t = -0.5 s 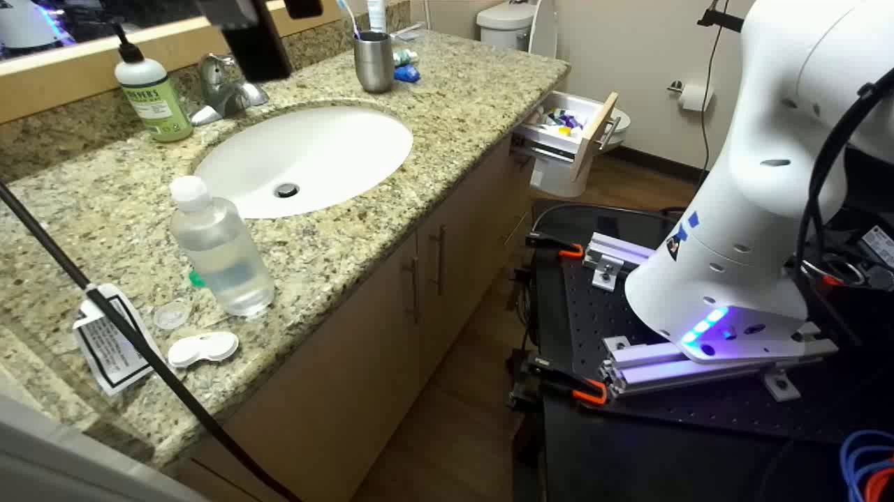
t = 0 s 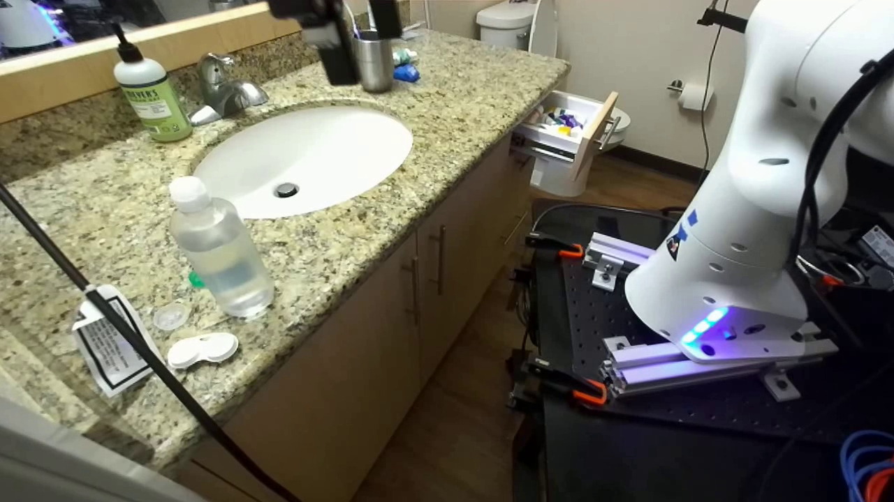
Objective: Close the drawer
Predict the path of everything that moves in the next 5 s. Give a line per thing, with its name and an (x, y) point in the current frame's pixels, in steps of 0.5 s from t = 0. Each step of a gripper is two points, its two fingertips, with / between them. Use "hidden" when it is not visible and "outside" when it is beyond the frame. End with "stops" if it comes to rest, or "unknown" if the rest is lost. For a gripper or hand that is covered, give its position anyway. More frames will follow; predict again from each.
gripper: (389, 40)/(351, 82) (553, 129)/(509, 171) (569, 122)/(516, 160) (604, 54)/(545, 76) (677, 40)/(610, 54) (652, 47)/(587, 57) (751, 63)/(686, 74) (788, 96)/(724, 103) (726, 123)/(688, 111) (721, 152)/(695, 140) (670, 158)/(665, 138)

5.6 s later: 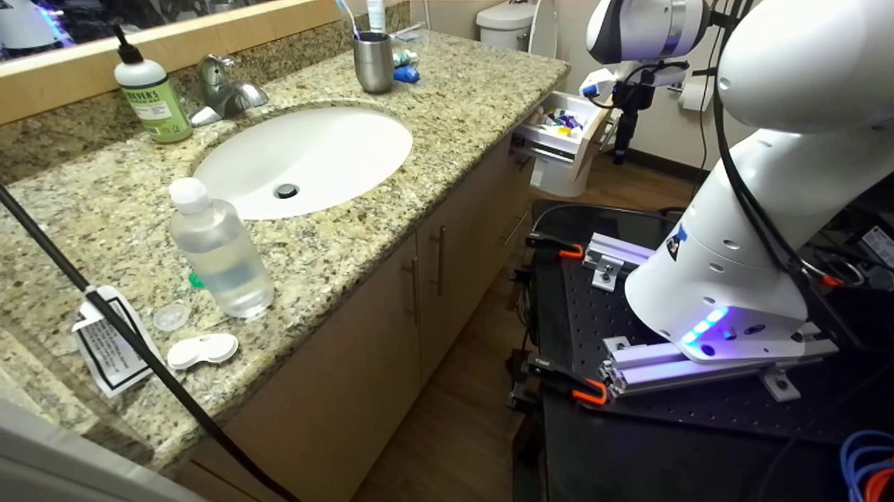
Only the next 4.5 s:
wooden drawer with white interior: (566, 130) (555, 127) (531, 122) (519, 119) (518, 119) (518, 119) (518, 119) (517, 118) (512, 117) (508, 116)
gripper: (619, 162)/(622, 147) (597, 171)/(609, 153) (571, 165)/(593, 149) (563, 152)/(589, 136) (569, 76)/(599, 59) (557, 75)/(584, 62) (559, 123)/(581, 113) (553, 137)/(576, 124) (551, 115)/(575, 101) (549, 107)/(567, 98)

